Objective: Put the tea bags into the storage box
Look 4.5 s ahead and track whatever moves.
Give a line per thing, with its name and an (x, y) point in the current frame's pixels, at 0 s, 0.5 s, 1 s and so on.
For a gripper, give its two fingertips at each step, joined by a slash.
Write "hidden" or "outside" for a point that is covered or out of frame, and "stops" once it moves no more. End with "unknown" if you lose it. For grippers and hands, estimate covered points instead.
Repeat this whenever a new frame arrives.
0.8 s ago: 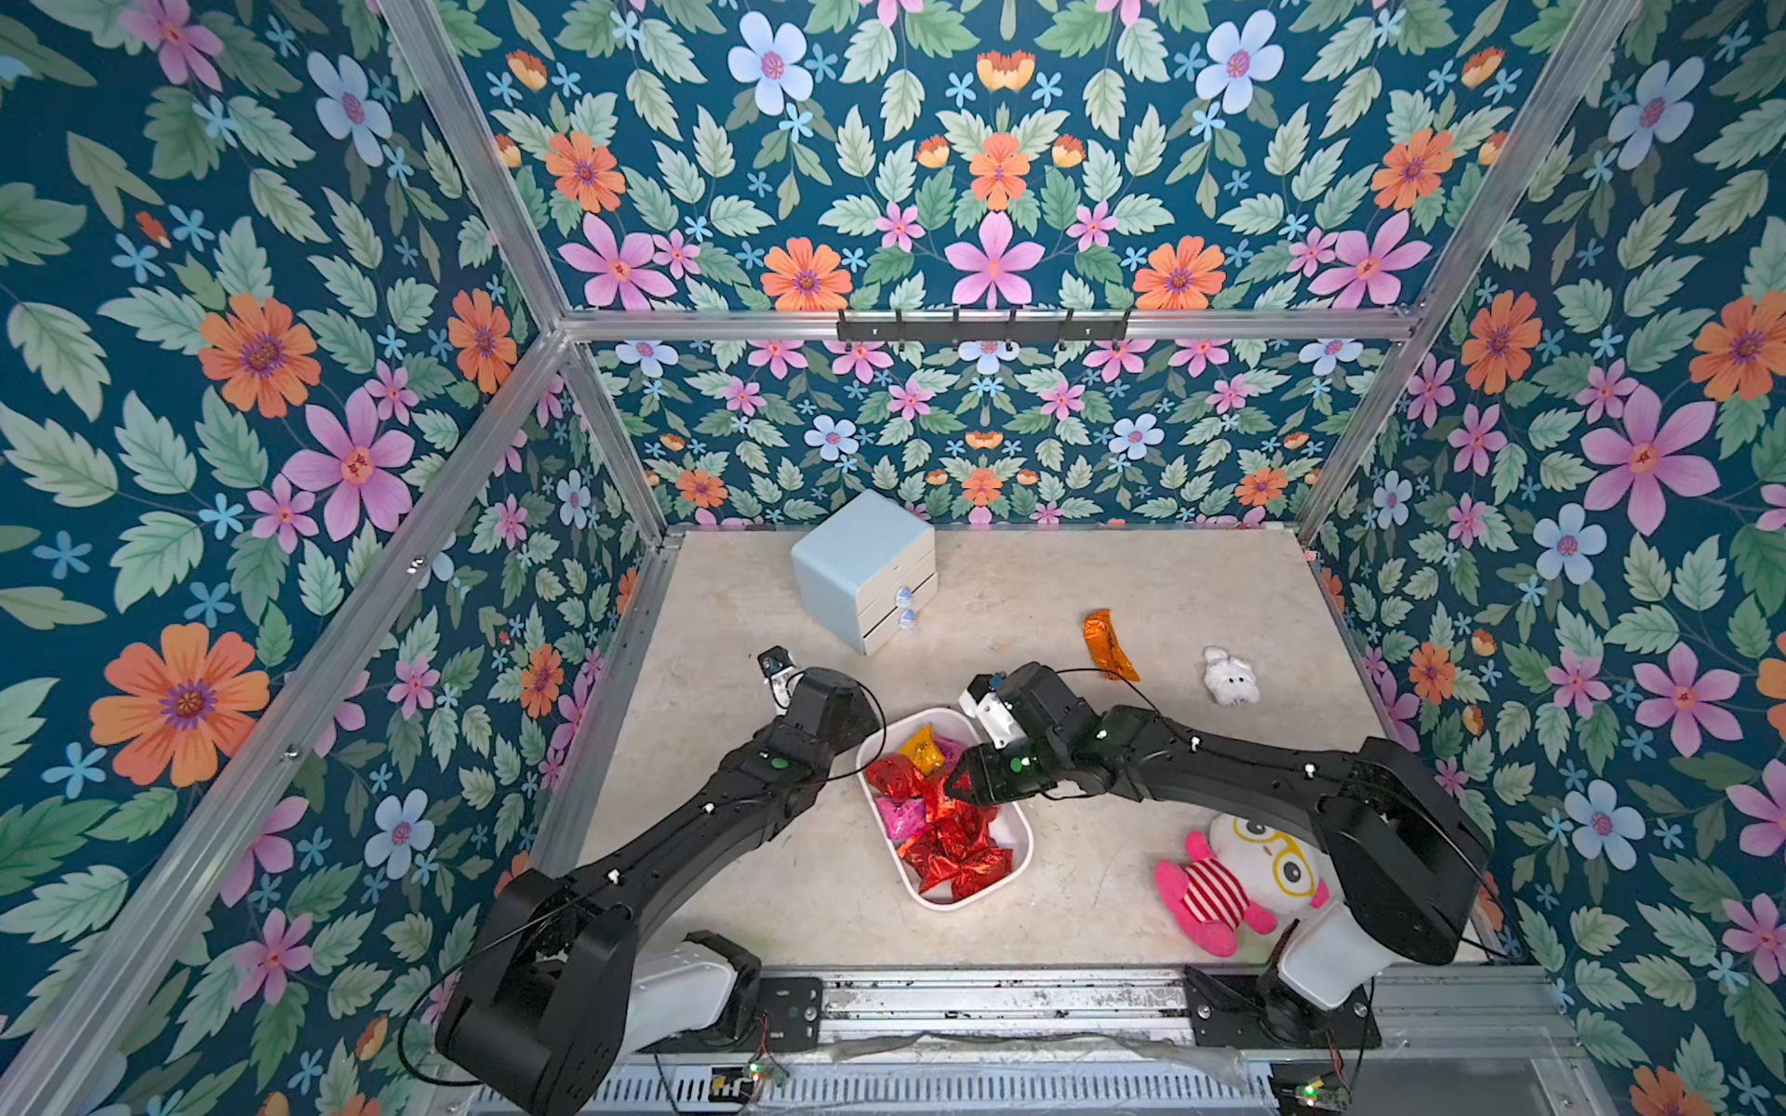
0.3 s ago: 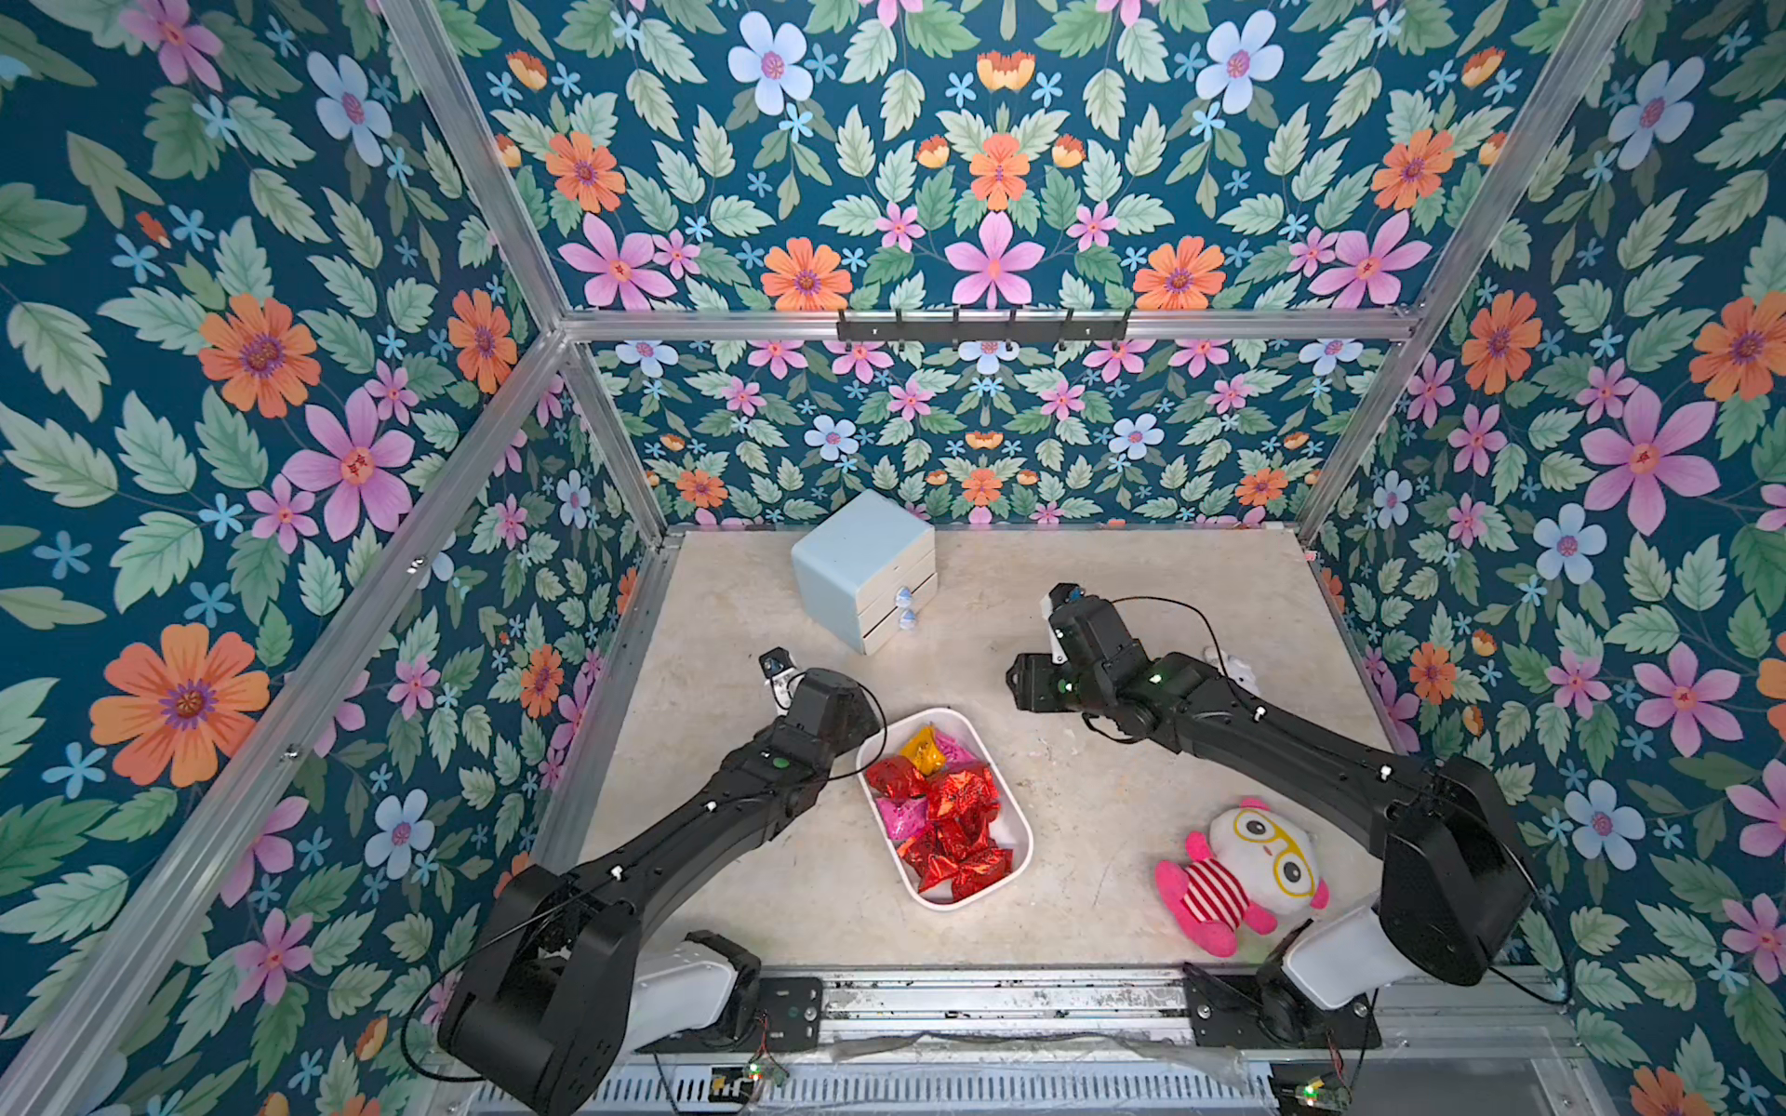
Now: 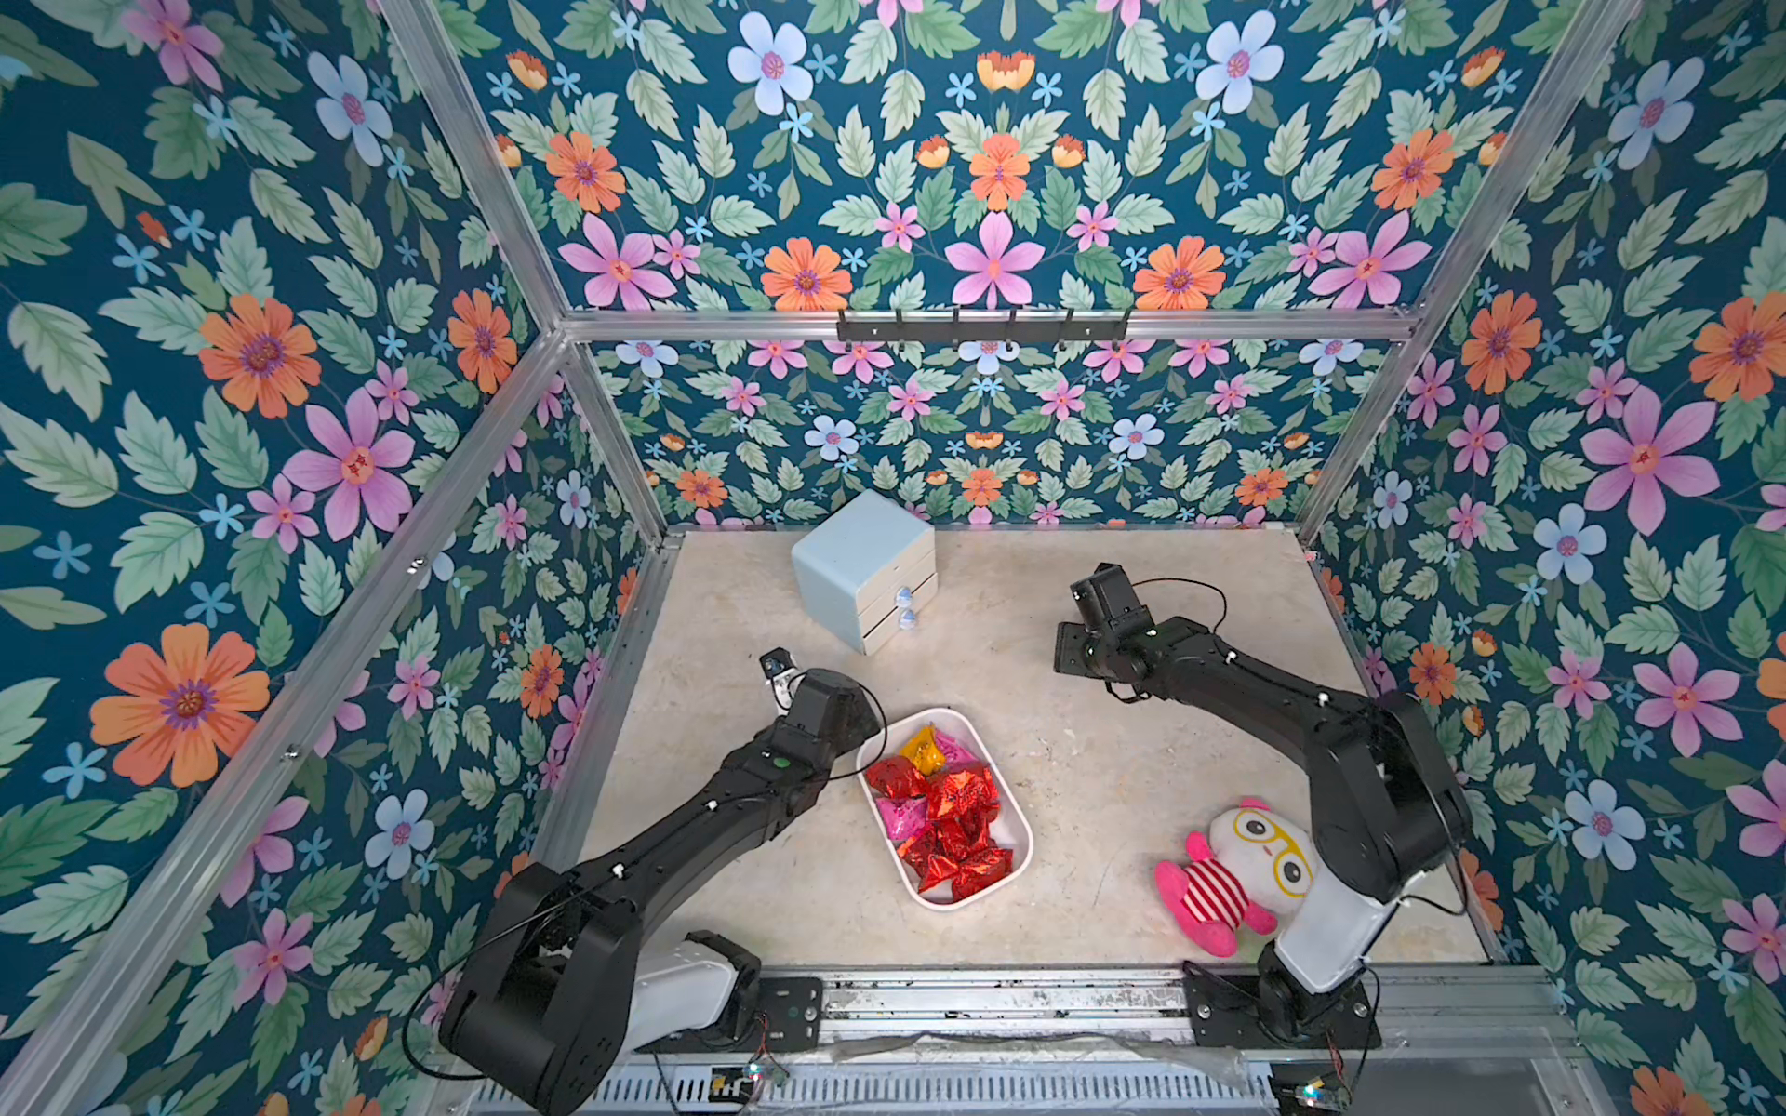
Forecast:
orange tea bag: hidden (1108, 647) (1110, 656) (1037, 681) (978, 776) (964, 825) stops
robot's left gripper: (796, 730)/(857, 699) (796, 735)/(858, 704) (796, 739)/(858, 708) (800, 737)/(861, 705) (799, 738)/(859, 704) (796, 733)/(856, 699) (728, 715)/(790, 679) (692, 698)/(759, 679) stops
robot's right gripper: (1058, 649)/(1100, 654) (1088, 636)/(1121, 638) (1110, 654)/(1111, 654) (1047, 675)/(1050, 675) (978, 780)/(980, 779) (964, 818)/(982, 806) (1097, 661)/(1144, 666) (1225, 661)/(1279, 680) (1233, 692)/(1292, 710) (1227, 673)/(1296, 692)

